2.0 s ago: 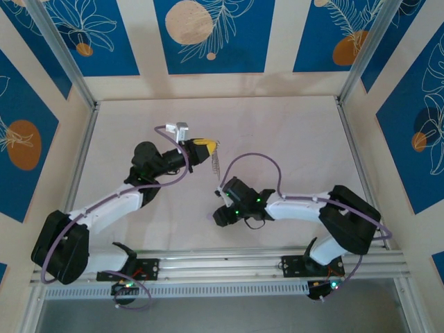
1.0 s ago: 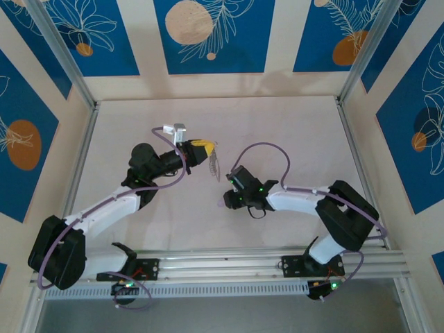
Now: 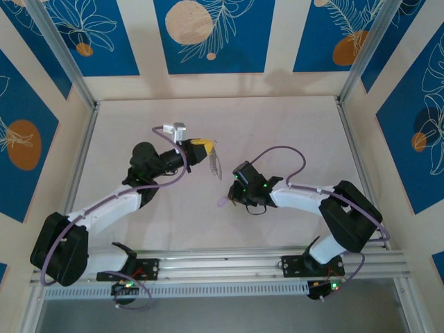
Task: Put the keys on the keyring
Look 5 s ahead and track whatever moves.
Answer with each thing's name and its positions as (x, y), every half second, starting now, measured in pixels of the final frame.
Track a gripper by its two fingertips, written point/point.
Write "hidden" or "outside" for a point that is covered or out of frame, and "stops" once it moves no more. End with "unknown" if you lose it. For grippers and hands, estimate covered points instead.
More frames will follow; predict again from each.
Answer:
metal keyring holder with small rings: (216, 161) (210, 157) (208, 156) (206, 155) (206, 155) (207, 155) (205, 155) (204, 155) (200, 152) (196, 151) (192, 149)
robot's left gripper: (211, 143)/(211, 143) (206, 139)/(206, 139) (203, 137)/(203, 137) (202, 137)/(202, 137) (201, 137)/(201, 137) (201, 137)/(201, 137) (199, 138)/(199, 138) (198, 137)/(198, 137) (195, 135)/(195, 135) (186, 130)/(186, 130) (183, 130)/(183, 130)
robot's right gripper: (232, 194)/(237, 195) (228, 192)/(233, 194) (226, 193)/(231, 195) (224, 192)/(229, 193) (228, 194)/(228, 194) (224, 191)/(234, 195) (223, 195)/(234, 198) (220, 190)/(230, 194) (223, 185)/(232, 189) (224, 179)/(231, 183) (223, 184)/(230, 187)

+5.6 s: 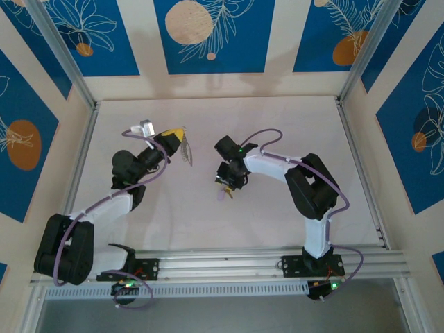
metal keyring holder with small rings: (187, 147) (186, 145) (186, 146) (187, 146) (187, 146) (186, 145) (186, 145) (187, 145) (190, 145) (197, 147) (216, 153)
key with purple tag: (224, 194) (224, 194) (224, 195) (224, 196) (224, 196) (224, 196) (224, 196) (226, 188) (232, 167) (237, 151) (241, 147)
robot's left gripper: (181, 130)/(181, 130) (180, 129)/(180, 129) (180, 129)/(180, 129) (180, 129)/(180, 129) (180, 129)/(180, 129) (180, 129)/(180, 129) (179, 128)/(179, 128) (180, 129)/(180, 129) (183, 130)/(183, 130) (192, 129)/(192, 129) (213, 134)/(213, 134)
robot's right gripper: (221, 183)/(227, 186) (220, 184)/(226, 187) (221, 183)/(227, 186) (223, 186)/(229, 189) (224, 189)/(229, 192) (223, 190)/(229, 193) (224, 189)/(226, 190) (225, 189)/(225, 190) (229, 166)/(229, 167) (239, 145)/(239, 145) (243, 140)/(243, 140)

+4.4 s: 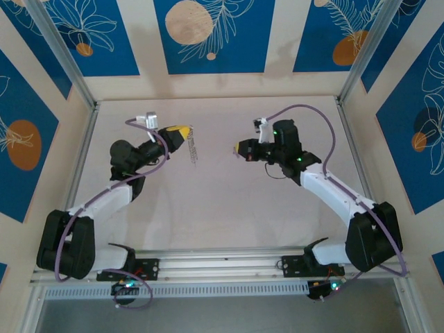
metal keyring holder with small rings: (193, 146) (213, 151) (226, 159) (229, 165) (229, 165) (228, 164) (227, 163) (228, 161) (229, 159) (229, 154) (227, 146)
key with purple tag: (237, 151) (240, 148) (241, 149) (237, 150) (233, 152) (232, 152) (233, 151) (234, 150) (232, 147) (232, 142) (232, 136)
robot's left gripper: (187, 128)/(187, 128) (208, 133)/(208, 133) (225, 142)/(225, 142) (229, 149)/(229, 149) (229, 149)/(229, 149) (229, 148)/(229, 148) (228, 148)/(228, 148) (227, 144)/(227, 144) (227, 144)/(227, 144) (227, 138)/(227, 138) (225, 128)/(225, 128)
robot's right gripper: (236, 146)/(236, 146) (242, 140)/(242, 140) (243, 142)/(243, 142) (237, 143)/(237, 143) (234, 145)/(235, 145) (232, 146)/(232, 146) (230, 145)/(230, 145) (234, 144)/(234, 144) (234, 146)/(235, 145) (243, 146)/(248, 144) (247, 147)/(251, 143)

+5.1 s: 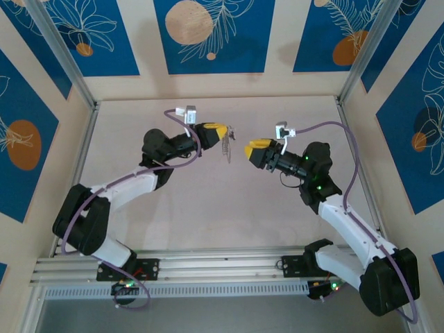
metal keyring holder with small rings: (227, 145) (227, 147) (228, 149) (227, 150) (225, 150) (225, 150) (226, 149) (227, 149) (227, 148) (233, 147) (237, 148)
key with purple tag: (232, 135) (234, 136) (234, 133) (232, 135) (231, 137) (229, 139) (230, 139) (230, 139) (230, 139) (236, 139) (241, 141)
robot's left gripper: (225, 127)/(225, 127) (225, 127)/(225, 127) (225, 128)/(225, 128) (225, 128)/(225, 128) (226, 129)/(226, 129) (226, 129)/(226, 129) (226, 128)/(226, 129) (226, 128)/(226, 129) (226, 128)/(226, 128) (214, 122)/(225, 132) (178, 114)/(202, 120)
robot's right gripper: (245, 147)/(250, 143) (233, 144)/(238, 138) (230, 140)/(232, 138) (223, 147)/(223, 146) (225, 152)/(229, 147) (237, 139)/(241, 135) (232, 128)/(235, 125) (230, 129)/(232, 127) (229, 129)/(229, 129) (238, 129)/(238, 129) (242, 131)/(243, 131)

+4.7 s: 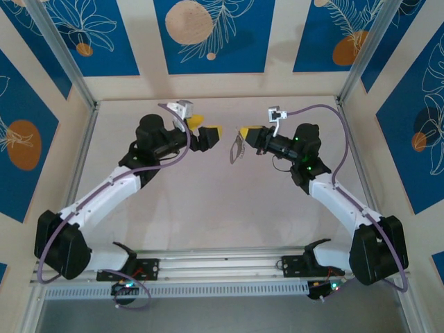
metal keyring holder with small rings: (237, 146) (237, 148) (231, 142) (227, 132) (225, 127) (225, 127) (223, 129) (223, 130) stops
key with purple tag: (241, 139) (241, 142) (237, 135) (233, 124) (231, 118) (229, 118) (227, 120) stops
robot's left gripper: (203, 118)/(220, 127) (161, 116)/(189, 119) (158, 114)/(186, 121) (173, 103)/(199, 120) (191, 95)/(213, 112) (201, 91)/(206, 96) (206, 96)/(209, 100) (213, 106)/(215, 109) (218, 112)/(219, 114) (214, 106)/(217, 110) (216, 107)/(218, 111)
robot's right gripper: (242, 129)/(242, 129) (242, 131)/(242, 131) (236, 122)/(236, 122) (228, 111)/(228, 110) (229, 108)/(230, 108) (228, 108)/(228, 108) (222, 110)/(222, 110) (221, 110)/(221, 110) (222, 110)/(222, 110) stops

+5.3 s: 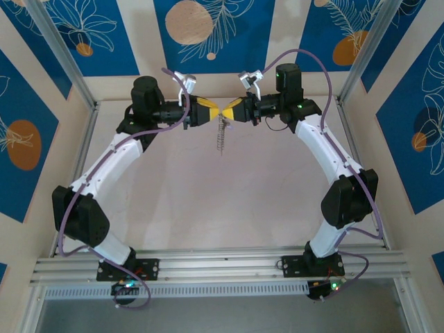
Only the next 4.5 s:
metal keyring holder with small rings: (221, 133) (221, 133) (222, 131) (223, 126) (221, 123) (218, 121) (214, 120) (212, 118) (219, 119) (220, 116)
key with purple tag: (226, 123) (226, 122) (227, 120) (227, 115) (226, 112) (224, 112) (221, 112) (220, 110) (223, 110) (223, 108)
robot's left gripper: (217, 108)/(219, 111) (220, 111)/(221, 113) (222, 109)/(222, 110) (221, 104)/(221, 104) (220, 100)/(220, 100) (220, 100)/(220, 100) (220, 100)/(220, 100) (220, 98)/(220, 98) (220, 97)/(220, 97) (218, 95)/(218, 95)
robot's right gripper: (222, 113)/(222, 113) (222, 113)/(222, 112) (224, 113)/(223, 110) (237, 116)/(239, 112) (227, 115)/(231, 110) (220, 115)/(224, 110) (218, 117)/(218, 116) (217, 116)/(217, 115) (222, 125)/(225, 120) (243, 108)/(246, 105)

